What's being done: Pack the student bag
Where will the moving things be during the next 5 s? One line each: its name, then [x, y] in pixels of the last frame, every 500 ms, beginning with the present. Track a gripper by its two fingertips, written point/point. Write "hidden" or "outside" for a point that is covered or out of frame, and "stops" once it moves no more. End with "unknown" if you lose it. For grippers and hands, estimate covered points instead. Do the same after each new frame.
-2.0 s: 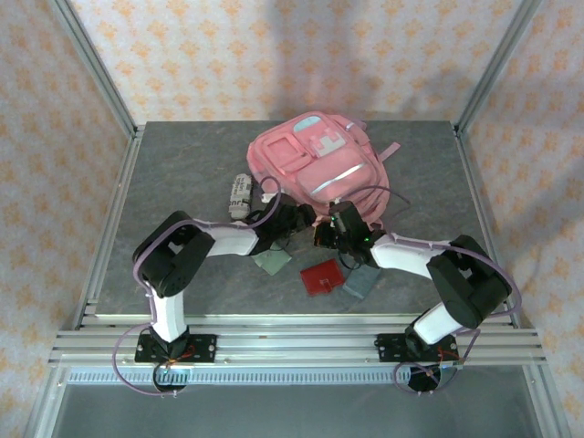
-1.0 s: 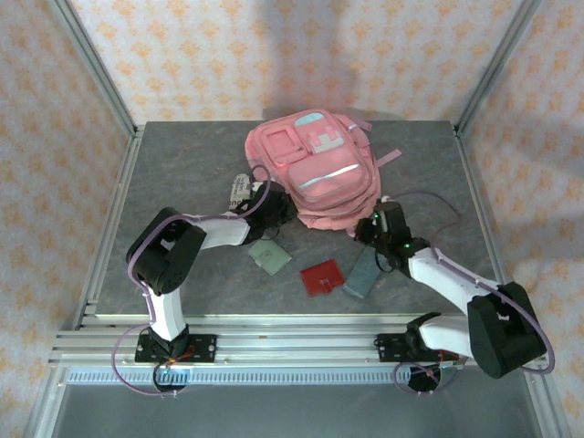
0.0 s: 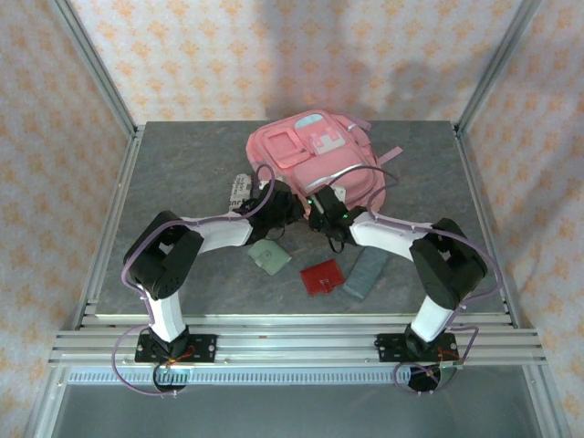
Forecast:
robot's left gripper: [301, 207]/[301, 207] [302, 206]/[302, 206] [299, 205]/[299, 205] [290, 190]/[290, 190] [263, 188]/[281, 179] [293, 213]/[302, 209] [300, 207]/[301, 207] [290, 200]/[290, 200] [297, 198]/[297, 198] stops
robot's right gripper: [317, 216]/[325, 218] [323, 221]/[324, 221] [347, 219]/[347, 219] [349, 222]/[349, 222] [311, 226]/[311, 226] [311, 226]/[311, 226] [333, 220]/[333, 220] [365, 225]/[365, 225] [316, 216]/[329, 218] [317, 217]/[318, 217] [313, 215]/[322, 218]

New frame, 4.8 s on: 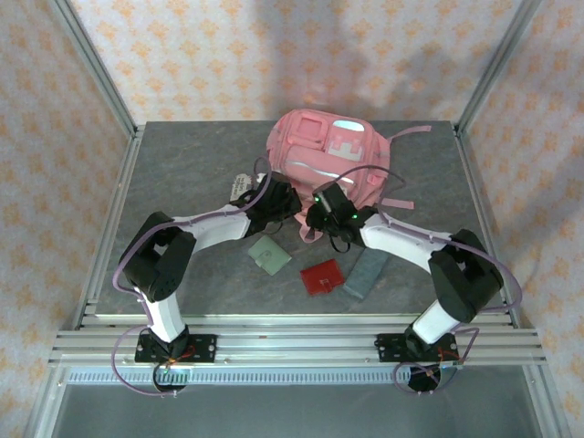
robot's left gripper: [298, 201]/[298, 201] [301, 203]/[302, 203] [301, 203]/[301, 203] [301, 204]/[301, 204] [300, 205]/[300, 205] [299, 207]/[299, 207] [297, 207]/[297, 207] [293, 202]/[294, 202] [276, 172]/[284, 168] [285, 211]/[306, 204] [305, 206]/[305, 206]
robot's right gripper: [312, 216]/[321, 218] [318, 205]/[329, 209] [315, 214]/[319, 215] [310, 217]/[319, 219] [312, 221]/[312, 221] [312, 225]/[312, 225] [302, 223]/[302, 223] [352, 219]/[352, 219] [336, 213]/[336, 213] [317, 219]/[317, 219] [316, 219]/[316, 219]

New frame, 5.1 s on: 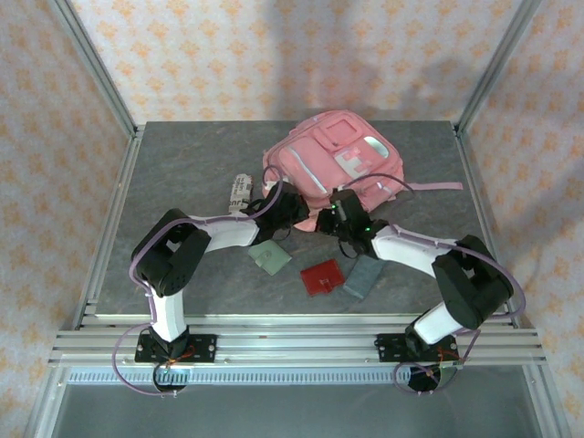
robot's left gripper: [304, 206]/[304, 206] [301, 205]/[301, 205] [282, 177]/[282, 177] [265, 170]/[279, 165] [297, 190]/[314, 186] [305, 198]/[322, 194] [311, 202]/[332, 199] [323, 204]/[329, 204] [326, 203]/[326, 203] [328, 203]/[328, 203] [321, 203]/[321, 203]
robot's right gripper: [322, 217]/[322, 217] [368, 210]/[368, 210] [339, 214]/[339, 214] [313, 208]/[326, 212] [348, 201]/[359, 213] [357, 202]/[361, 215] [362, 207]/[362, 207] stops

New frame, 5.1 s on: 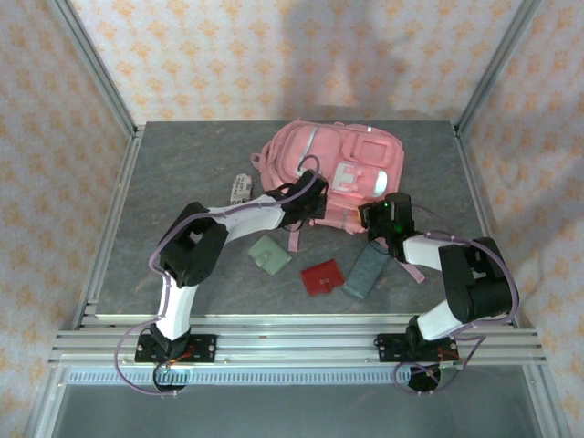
pink backpack: [332, 173] [331, 173] [332, 172] [333, 172] [334, 172] [335, 172] [339, 172] [346, 175] [347, 174] [347, 171] [348, 168]
robot's left gripper: [315, 202]/[315, 202] [298, 197]/[298, 197] [297, 195]/[304, 197] [303, 196]/[308, 197] [305, 199]/[310, 200] [301, 197]/[301, 197] [279, 192]/[279, 192] [304, 215]/[304, 215] [305, 206]/[312, 208] [306, 207]/[313, 208] [306, 203]/[317, 205]
robot's right gripper: [361, 209]/[361, 209] [360, 209]/[360, 209] [362, 208]/[362, 208] [364, 207]/[364, 207] [365, 207]/[365, 207] [365, 207]/[365, 207] [375, 203]/[375, 203] [380, 184]/[385, 198] [362, 198]/[367, 213] [360, 195]/[360, 206] [362, 192]/[362, 192]

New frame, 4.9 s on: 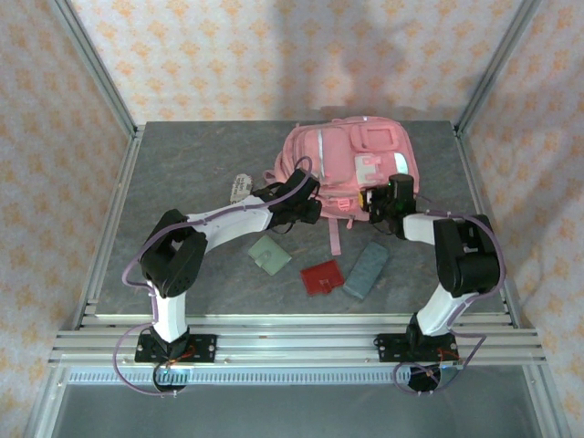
pink backpack: [348, 169] [350, 166] [350, 167] [350, 167] [350, 167] [347, 169] [345, 170] [326, 173] [331, 178] [342, 178] [342, 176]
robot's left gripper: [305, 206]/[315, 208] [309, 183]/[322, 186] [303, 210]/[313, 212] [319, 177]/[340, 180] [317, 186]/[335, 189] [323, 177]/[336, 180] [323, 178]/[323, 178] [285, 184]/[285, 184] [307, 196]/[307, 196] [330, 208]/[330, 208] [306, 209]/[306, 209]
robot's right gripper: [361, 196]/[361, 196] [368, 173]/[368, 173] [367, 172]/[367, 172] [367, 171]/[367, 171] [366, 170]/[366, 170] [365, 170]/[365, 170] [363, 170]/[363, 170] [377, 165]/[377, 165] [346, 175]/[348, 184] [345, 193]/[346, 206] [345, 200]/[345, 200]

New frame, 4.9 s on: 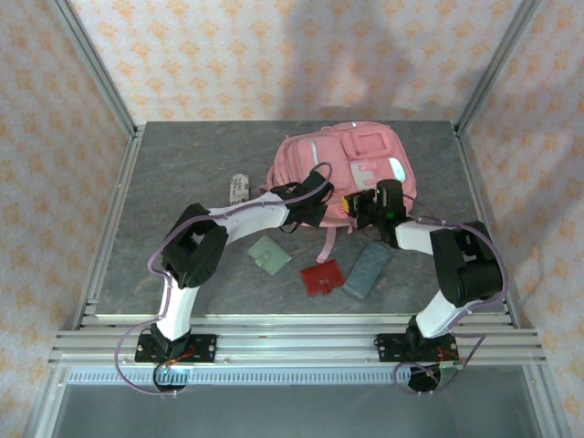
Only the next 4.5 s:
pink backpack: [342, 176] [341, 175] [321, 167] [323, 170] [322, 171] [321, 171] [312, 169] stops
robot's left gripper: [310, 210]/[310, 210] [296, 204]/[296, 204] [320, 214]/[320, 214] [327, 213]/[327, 213] [324, 214]/[324, 214] [285, 208]/[285, 208] [313, 208]/[313, 208] [321, 213]/[321, 213] [320, 212]/[320, 212] [271, 203]/[271, 203]
robot's right gripper: [345, 199]/[345, 199] [346, 197]/[346, 197] [347, 173]/[349, 180] [343, 187]/[347, 198] [335, 200]/[335, 200] [336, 201]/[336, 201] [354, 168]/[355, 171] [352, 187]/[357, 198] [330, 200]/[331, 204] [334, 198]/[334, 198]

